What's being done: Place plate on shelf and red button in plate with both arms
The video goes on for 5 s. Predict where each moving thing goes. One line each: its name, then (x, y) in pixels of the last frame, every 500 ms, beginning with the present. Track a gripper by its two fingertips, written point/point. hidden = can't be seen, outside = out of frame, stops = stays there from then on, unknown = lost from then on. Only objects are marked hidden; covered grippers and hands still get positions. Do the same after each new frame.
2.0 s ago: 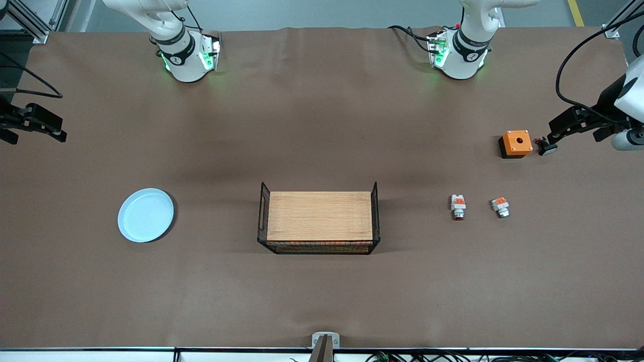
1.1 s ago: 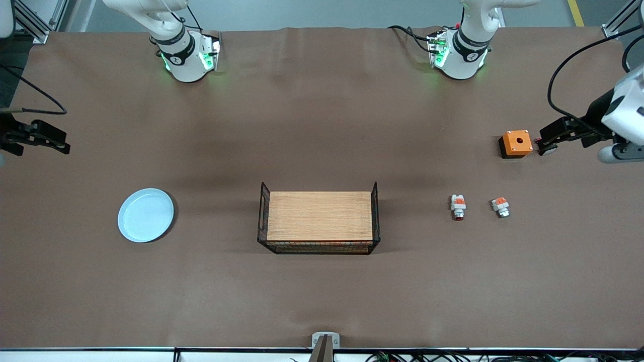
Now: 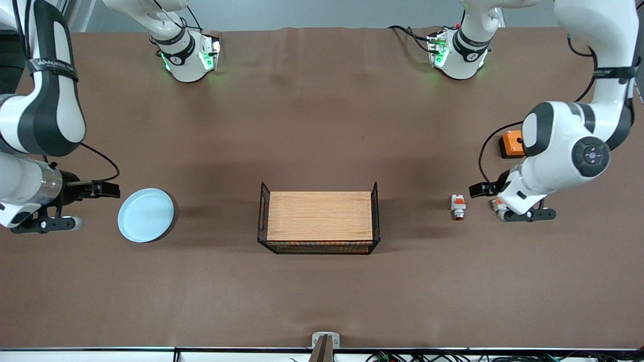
light blue plate: (146, 215) (146, 215) (146, 215) (146, 215) (146, 215) (146, 215) (146, 215) (146, 215) (149, 215) (156, 209) (148, 194)
red push button: (458, 206) (458, 206) (458, 206) (458, 206) (458, 206) (462, 204) (478, 197) (479, 192) (469, 188) stops
robot's left gripper: (473, 195)/(502, 194) (458, 205)/(485, 204) (446, 207)/(472, 207) (445, 210)/(463, 209) (448, 210)/(459, 210) (454, 208)/(466, 208) (473, 198)/(487, 198) (471, 195)/(485, 193) (460, 193)/(474, 190) (457, 194)/(470, 188) (456, 195)/(468, 188)
robot's right gripper: (82, 197)/(117, 194) (102, 227)/(133, 214) (113, 244)/(138, 227) (117, 249)/(139, 229) (122, 257)/(142, 236) (123, 255)/(142, 233) (127, 252)/(144, 232) (132, 247)/(141, 236) (133, 238)/(134, 237) (136, 228)/(137, 228) (127, 213)/(127, 212)

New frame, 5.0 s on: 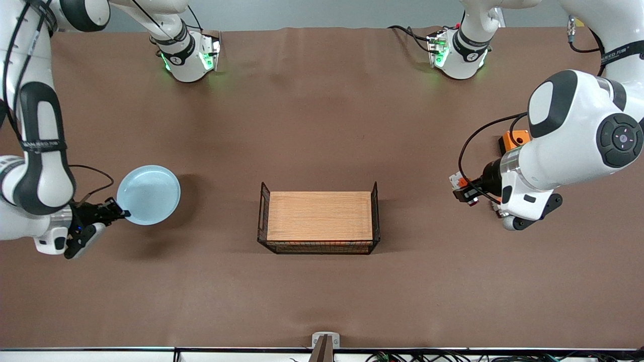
light blue plate: (149, 195) (141, 175) (150, 172) (159, 169) (182, 166) (212, 163) (241, 160) (255, 155) (296, 169) (308, 181) (310, 191)
robot's right gripper: (128, 215)/(128, 214) (115, 190)/(116, 190) (124, 184)/(125, 183) (131, 175)/(132, 174) (146, 170)/(147, 170) (196, 160)/(197, 161) (206, 146)/(207, 146) (218, 137)/(219, 137) (268, 156)/(269, 157) (279, 167)/(280, 167) (282, 177)/(283, 177)

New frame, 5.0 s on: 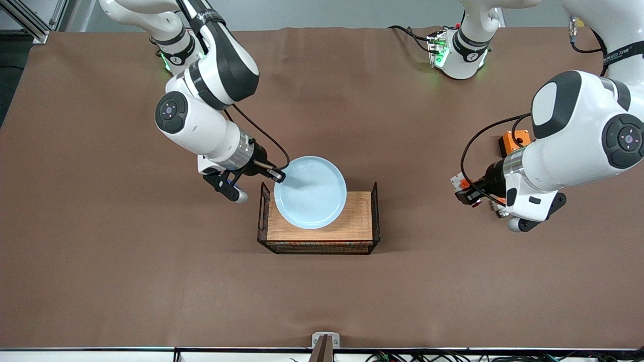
light blue plate: (310, 192) (311, 205) (316, 209) (314, 215) stops
red push button: (466, 189) (466, 189) (466, 189) (466, 189) (466, 189) (466, 189) (464, 189) (437, 180) (387, 163) (337, 171) (317, 190)
robot's left gripper: (458, 196)/(470, 189) (458, 196)/(470, 189) (458, 196)/(470, 189) (458, 196)/(470, 189) (458, 196)/(470, 189) (458, 196)/(470, 189) (458, 196)/(469, 189) (431, 187)/(442, 179) (380, 171)/(390, 160) (330, 179)/(335, 166) (316, 202)/(318, 189)
robot's right gripper: (282, 177)/(283, 178) (285, 191)/(285, 192) (290, 195)/(290, 195) (287, 204)/(288, 205) (284, 204)/(289, 208) (280, 194)/(299, 209) (273, 163)/(292, 185) (182, 136)/(210, 152) (74, 153)/(108, 154) (31, 123)/(74, 124) (11, 104)/(56, 104)

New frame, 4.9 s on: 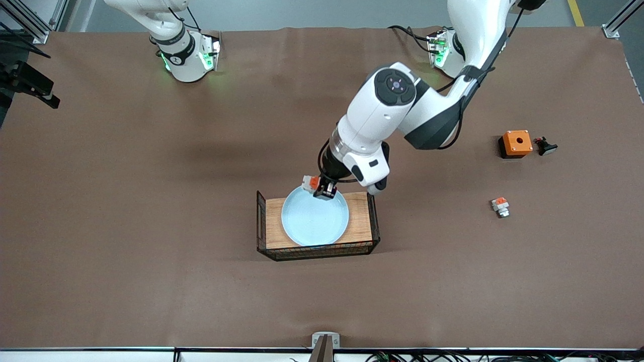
red push button: (317, 185) (319, 210) (317, 215) (315, 220) stops
robot's left gripper: (316, 196)/(319, 183) (317, 221)/(319, 209) (314, 227)/(315, 215) (315, 228)/(316, 214) (313, 236)/(317, 209) (330, 237)/(333, 208) (380, 213)/(391, 183) (447, 167)/(475, 148) (519, 150)/(553, 141) (527, 142)/(564, 137) (533, 139)/(572, 136)
robot's right gripper: (12, 105)/(57, 105) (5, 96)/(50, 97) (6, 106)/(51, 107) (20, 137)/(63, 138) stops

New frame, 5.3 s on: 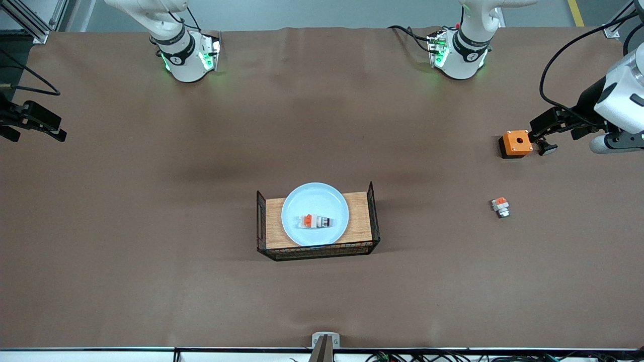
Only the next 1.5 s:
robot's left gripper: (531, 139)/(570, 137) (537, 135)/(577, 132) (539, 132)/(580, 129) (542, 131)/(583, 128)

